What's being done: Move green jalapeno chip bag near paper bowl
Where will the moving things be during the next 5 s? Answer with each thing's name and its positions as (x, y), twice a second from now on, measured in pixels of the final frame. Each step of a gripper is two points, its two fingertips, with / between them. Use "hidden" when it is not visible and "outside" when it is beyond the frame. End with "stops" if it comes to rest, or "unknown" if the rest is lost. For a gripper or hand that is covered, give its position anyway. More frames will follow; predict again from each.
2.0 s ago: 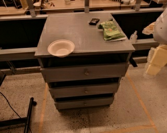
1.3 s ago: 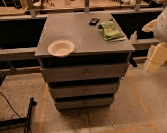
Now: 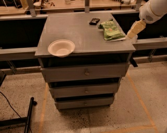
green jalapeno chip bag: (111, 31) (111, 31) (111, 31) (111, 31) (111, 31) (110, 31) (109, 31) (105, 31) stops
robot gripper: (127, 38)/(140, 10) (113, 39)/(126, 17) (109, 42)/(121, 22) (108, 40)/(120, 22) (108, 39)/(120, 23) (106, 41)/(117, 24) (104, 42)/(115, 25) (104, 41)/(110, 31) (104, 41)/(108, 34) (105, 41)/(108, 35) (105, 41)/(108, 35)

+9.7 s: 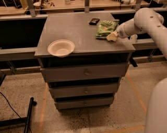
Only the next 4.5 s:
green jalapeno chip bag: (107, 30) (107, 28) (99, 27) (97, 28) (93, 31) (87, 36) (82, 41) (82, 42) (82, 43) (82, 44)
robot gripper: (107, 39)/(109, 36) (109, 37)/(111, 32) (104, 36)/(105, 30) (102, 37)/(103, 31) (99, 39)/(99, 33) (94, 42)/(95, 36) (89, 47)/(89, 40) (89, 49)/(90, 38) (90, 54)/(93, 32) (90, 58)/(95, 28)

